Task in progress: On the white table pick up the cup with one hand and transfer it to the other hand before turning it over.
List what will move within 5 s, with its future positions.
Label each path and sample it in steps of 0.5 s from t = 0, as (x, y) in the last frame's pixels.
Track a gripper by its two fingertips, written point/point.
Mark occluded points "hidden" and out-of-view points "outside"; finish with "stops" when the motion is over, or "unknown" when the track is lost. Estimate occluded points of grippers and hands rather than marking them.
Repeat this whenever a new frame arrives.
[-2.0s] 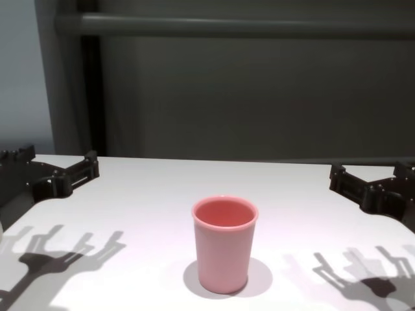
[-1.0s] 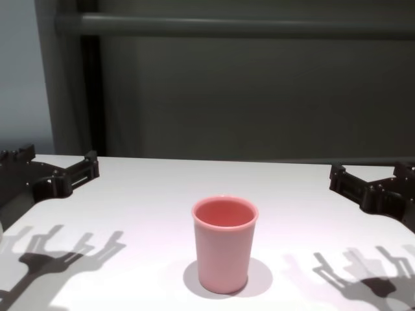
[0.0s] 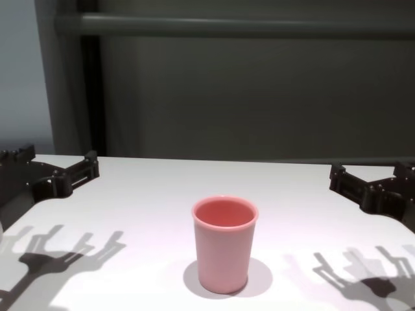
robot's left gripper: (35, 150)/(92, 156) (35, 150)/(92, 156) (35, 150)/(92, 156) (35, 150)/(92, 156) (35, 150)/(92, 156) (40, 144)/(97, 152) (56, 117)/(110, 133) (74, 87)/(122, 114) (103, 52)/(142, 92) (144, 37)/(168, 89) (178, 53)/(180, 114)

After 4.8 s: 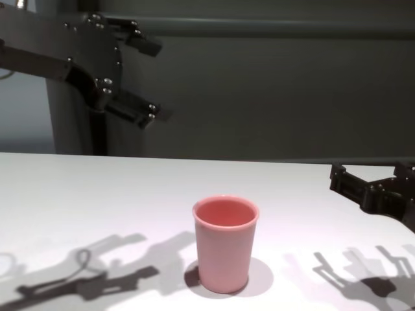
robot's left gripper: (166, 45)/(177, 103) (191, 66)/(181, 129) (212, 94)/(185, 154) (229, 123)/(190, 180) (239, 149)/(195, 203) (241, 179)/(192, 231) (238, 198)/(188, 247) (235, 207)/(184, 255) (239, 215)/(189, 263) (237, 223)/(188, 271) (238, 223)/(190, 272)

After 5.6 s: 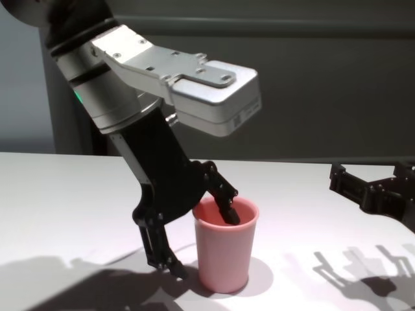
pink plastic cup: (224, 244) (224, 244) (224, 244) (227, 238) (229, 231) (237, 199) (234, 140) (246, 77) (255, 34) (260, 18) (268, 17)
robot's left gripper: (237, 225)/(191, 272) (233, 231)/(197, 268) (225, 238)/(205, 258) (217, 242)/(210, 249) (225, 236)/(221, 240) (238, 204)/(236, 209) (236, 144)/(235, 148) (244, 79)/(244, 83) (252, 30)/(254, 32) (254, 12)/(256, 13) (260, 11)/(262, 13)

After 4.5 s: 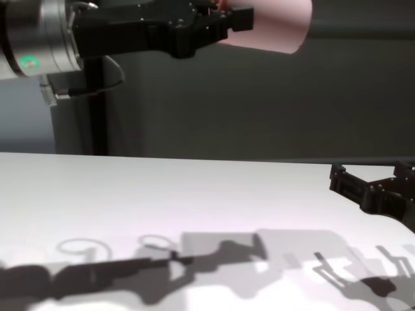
pink plastic cup: (260, 18) (268, 17) (279, 22) (294, 29) (323, 29) (339, 31) stops
robot's left gripper: (254, 12)/(256, 13) (260, 11)/(262, 13) (270, 21)/(272, 22) (289, 23)/(290, 24) (316, 24)/(318, 25) (331, 27)/(332, 29) stops
robot's right gripper: (339, 165)/(400, 165) (339, 165)/(400, 165) (339, 165)/(400, 165) (339, 165)/(400, 165) (339, 165)/(400, 165) (339, 165)/(400, 165) (339, 165)/(400, 165) (339, 165)/(400, 165) (340, 165)/(400, 165) (354, 162)/(414, 164) (400, 148)/outside

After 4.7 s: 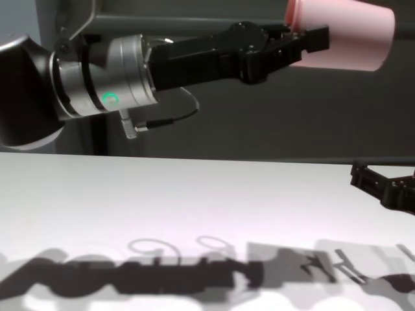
robot's right gripper: (365, 159)/outside outside outside outside outside outside outside outside outside/(403, 104) outside/(392, 92) (414, 18)/(379, 90)

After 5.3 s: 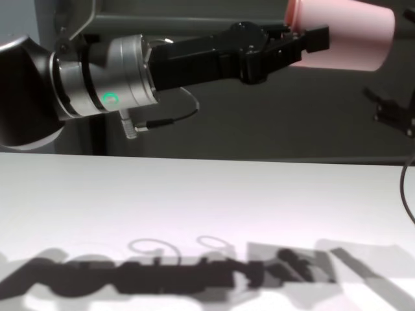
robot's right gripper: (408, 15)/(371, 87) (399, 11)/(361, 84) outside/(358, 74) outside/(360, 64) outside/(354, 63) outside/(348, 65) outside/(343, 67) outside/(343, 68) outside/(345, 63) (373, 2)/(347, 59) (373, 2)/(347, 58)

